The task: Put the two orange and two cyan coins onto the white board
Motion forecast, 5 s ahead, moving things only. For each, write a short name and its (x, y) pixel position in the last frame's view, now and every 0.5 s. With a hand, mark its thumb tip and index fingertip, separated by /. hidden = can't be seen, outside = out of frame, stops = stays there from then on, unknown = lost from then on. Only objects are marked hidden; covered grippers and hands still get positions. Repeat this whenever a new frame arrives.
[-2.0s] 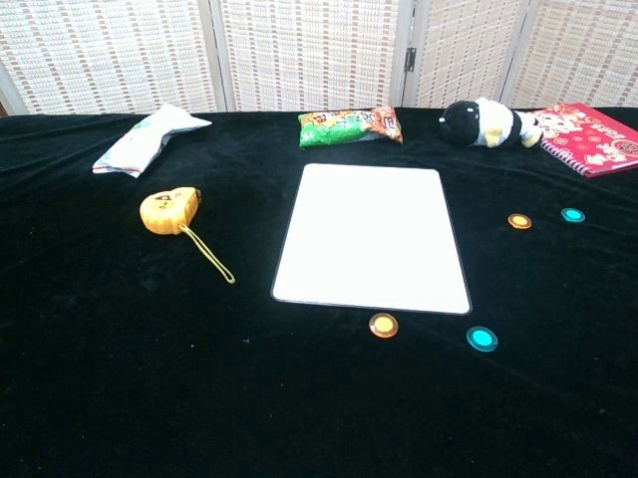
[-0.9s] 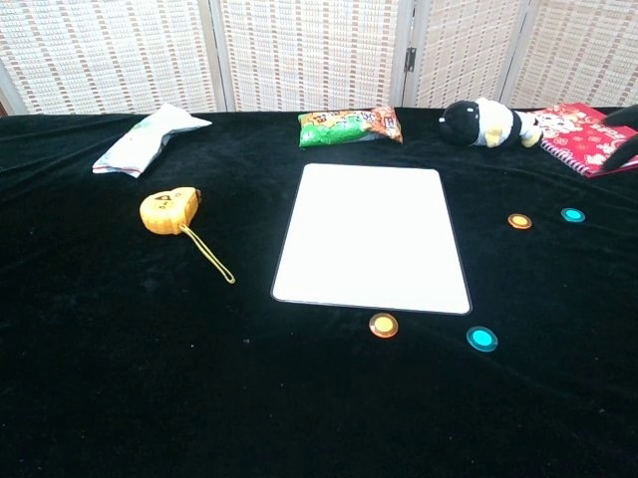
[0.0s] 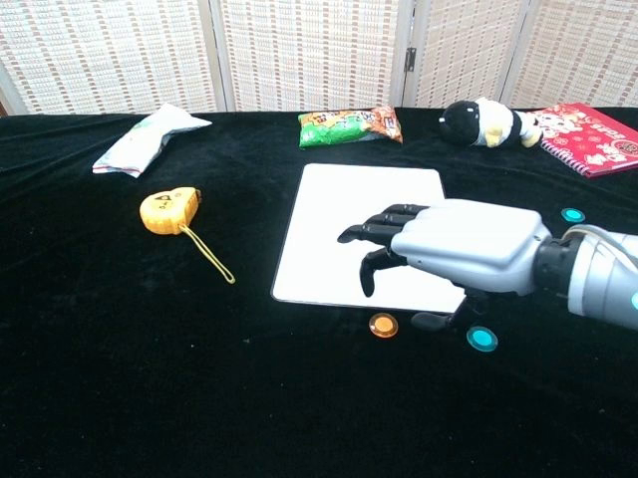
orange coin: (384, 325) (384, 325) (385, 323) (383, 323) (383, 322) (380, 290) (358, 252) (336, 250) (332, 258) stops
five-fingered robot hand: (415, 321)/(369, 293) (397, 337)/(357, 316) (393, 337)/(357, 320) (395, 336)/(363, 321) (396, 335)/(368, 318) (391, 304)/(365, 286) (368, 265)/(345, 248) (368, 242)/(338, 214) (445, 215)/(406, 175) (517, 214)/(488, 186) (529, 226)/(508, 204)

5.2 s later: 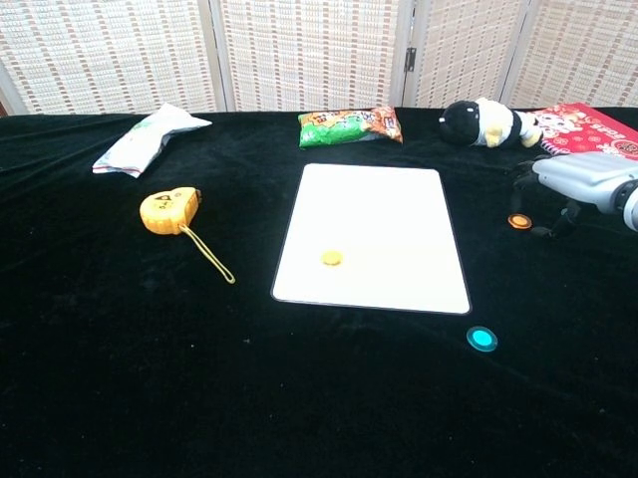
orange coin: (519, 221) (519, 221) (511, 216) (466, 214) (381, 248) (365, 251) (362, 257) stops
five-fingered robot hand: (534, 231)/(515, 211) (529, 231)/(512, 212) (519, 227)/(503, 208) (475, 225)/(457, 207) (392, 259)/(371, 241) (376, 261)/(355, 245) (390, 240)/(357, 200) (480, 221)/(451, 168) (573, 216)/(552, 175) (585, 221)/(566, 203) (580, 222)/(565, 206)

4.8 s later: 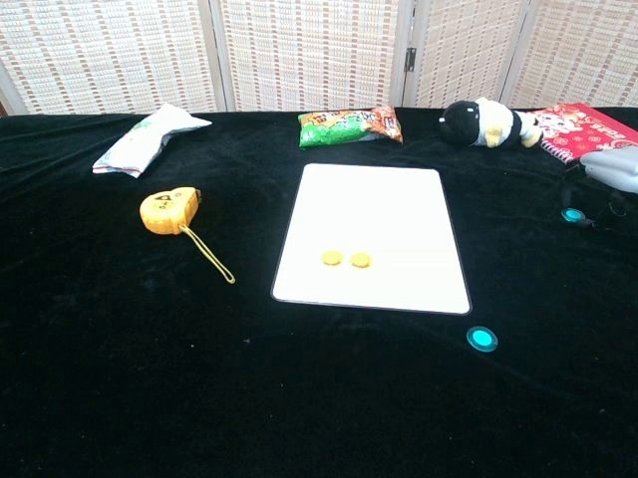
cyan coin: (572, 215) (572, 215) (539, 202) (420, 193) (351, 200) (323, 213) (318, 216) stops
five-fingered robot hand: (580, 222)/(565, 205) (580, 223)/(564, 208) (547, 210)/(531, 195) (427, 202)/(411, 186) (358, 208)/(341, 192) (335, 215)/(310, 189) (376, 204)/(345, 175) (461, 242)/(420, 212) (516, 326)/(464, 296) (512, 357)/(463, 330) (503, 356)/(462, 332)

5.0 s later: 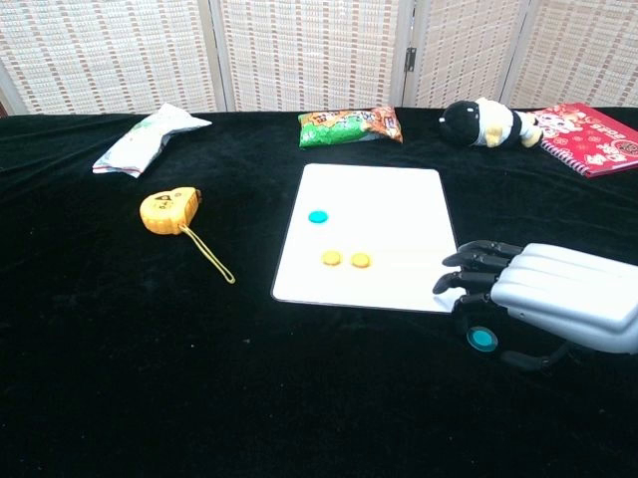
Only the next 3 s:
cyan coin: (482, 339) (482, 339) (480, 315) (407, 213) (366, 203) (356, 205) (352, 212)
five-fingered robot hand: (503, 356)/(462, 332) (496, 351)/(465, 331) (494, 327)/(464, 310) (417, 227)/(394, 208) (374, 214)/(356, 200) (364, 216)/(347, 202) (355, 214)/(327, 183)

